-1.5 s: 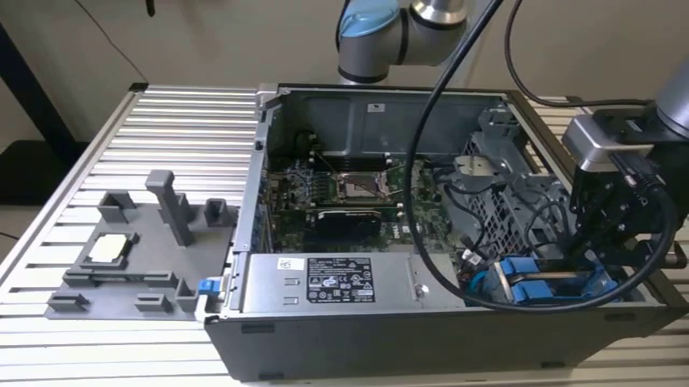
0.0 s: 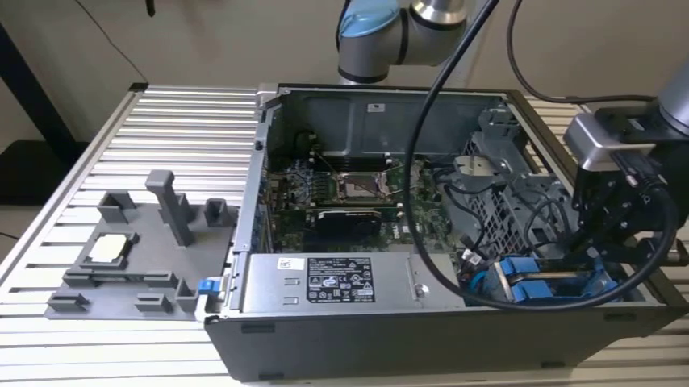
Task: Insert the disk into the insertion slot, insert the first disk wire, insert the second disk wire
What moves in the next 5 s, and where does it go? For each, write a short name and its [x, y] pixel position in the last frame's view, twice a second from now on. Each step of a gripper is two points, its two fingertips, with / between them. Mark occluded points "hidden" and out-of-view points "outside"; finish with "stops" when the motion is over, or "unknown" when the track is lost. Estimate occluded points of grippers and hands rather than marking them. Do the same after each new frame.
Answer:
gripper: [576, 247]/[580, 254] [574, 248]/[578, 255] [573, 249]/[577, 256] [571, 251]/[575, 258] [571, 251]/[575, 258] [572, 246]/[579, 259] [582, 234]/[590, 247] [593, 221]/[602, 234] [595, 219]/[603, 233] [587, 210]/[596, 222] [579, 198]/[586, 210]

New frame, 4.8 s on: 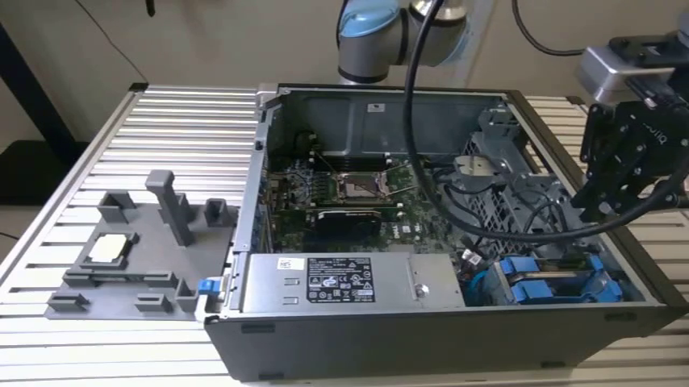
gripper: [582, 203]/[590, 215] [573, 192]/[581, 203] [565, 180]/[572, 191] [561, 175]/[568, 186] [554, 175]/[561, 185] [536, 175]/[542, 186] [521, 175]/[526, 186] [507, 176]/[512, 186] [500, 176]/[506, 186] stops

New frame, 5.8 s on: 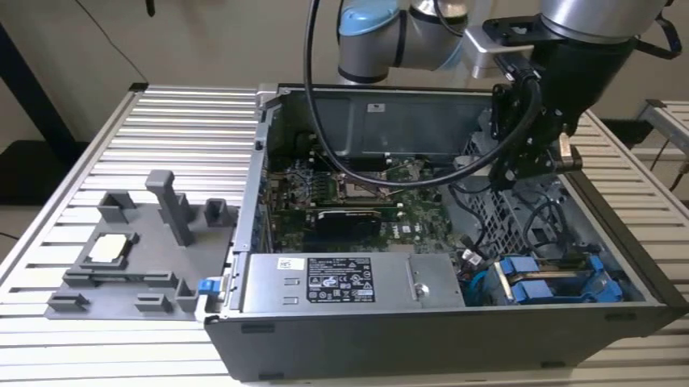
black disk cable with connector: [465, 205] [469, 210] [472, 215] [476, 220] [480, 225] [486, 231] [493, 237] [500, 243] [508, 249] stops
gripper: [499, 180]/[502, 185] [499, 180]/[501, 184] [503, 186]/[505, 190] [510, 198]/[512, 202] [518, 212]/[521, 216] [533, 222]/[535, 227] [552, 229]/[555, 234] [562, 235]/[566, 239] [563, 238]/[566, 243] stops

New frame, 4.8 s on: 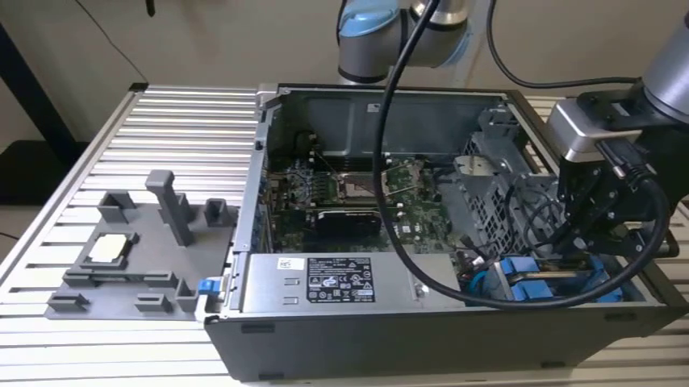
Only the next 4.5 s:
gripper: [563, 241]/[566, 245] [563, 244]/[566, 249] [562, 247]/[565, 252] [561, 249]/[564, 254] [559, 253]/[562, 257] [557, 254]/[560, 259] [556, 253]/[560, 261] [560, 246]/[566, 257] [562, 245]/[568, 256] [572, 233]/[579, 243]

